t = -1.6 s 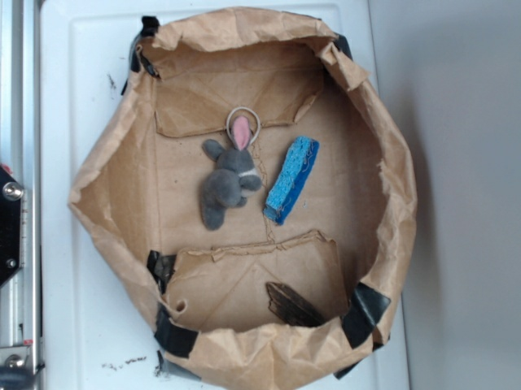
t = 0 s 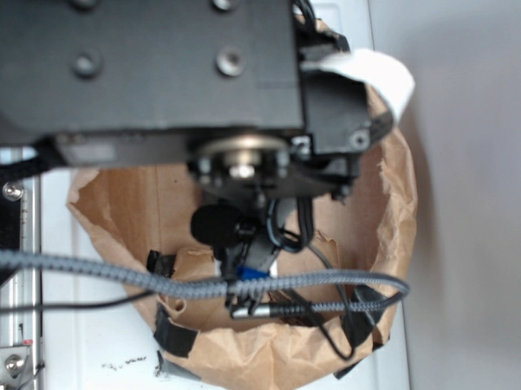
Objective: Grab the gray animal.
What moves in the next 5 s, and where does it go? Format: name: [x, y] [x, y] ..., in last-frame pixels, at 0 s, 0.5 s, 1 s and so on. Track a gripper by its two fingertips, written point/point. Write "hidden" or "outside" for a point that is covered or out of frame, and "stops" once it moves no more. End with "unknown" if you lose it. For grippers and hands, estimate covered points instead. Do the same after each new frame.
gray plush rabbit: hidden hidden hidden hidden [231, 172] [233, 162] [232, 162] hidden hidden hidden hidden
black robot gripper: [247, 264]/[247, 138] [241, 253]/[241, 137] [235, 241]/[236, 136] [229, 230]/[231, 135] [208, 214]/[209, 144] [215, 184]/[217, 156] [220, 178]/[221, 153] [236, 170]/[238, 146] [266, 167]/[268, 142] [251, 165]/[253, 141] [226, 166]/[228, 141]

